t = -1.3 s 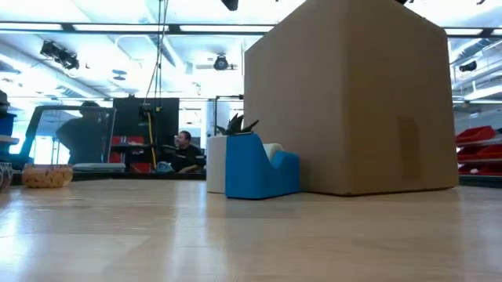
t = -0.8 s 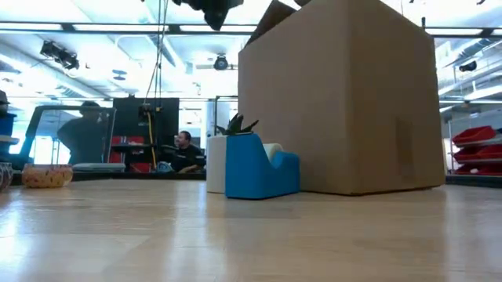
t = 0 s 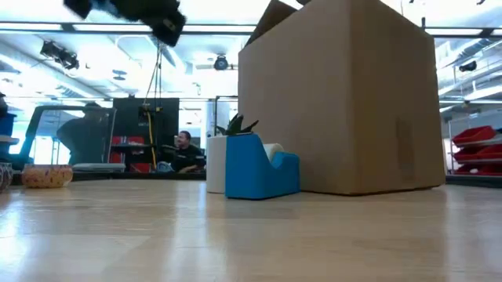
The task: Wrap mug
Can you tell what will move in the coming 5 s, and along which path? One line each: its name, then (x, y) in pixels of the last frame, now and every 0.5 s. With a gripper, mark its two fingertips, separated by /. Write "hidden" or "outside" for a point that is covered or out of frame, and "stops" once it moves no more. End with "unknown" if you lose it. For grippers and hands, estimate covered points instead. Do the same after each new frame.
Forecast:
brown cardboard box: (340, 94) (338, 94) (307, 103) (304, 104) stops
left gripper: (186, 19)/(180, 4) (186, 50)/(182, 47) (181, 50)/(177, 48) (168, 51)/(165, 49) (157, 56)/(154, 54) (154, 77)/(150, 75) stops
right gripper: outside (415, 45)/(417, 43) (362, 92)/(366, 89) (381, 69)/(385, 66) (396, 53)/(400, 51) (395, 64)/(399, 62) stops

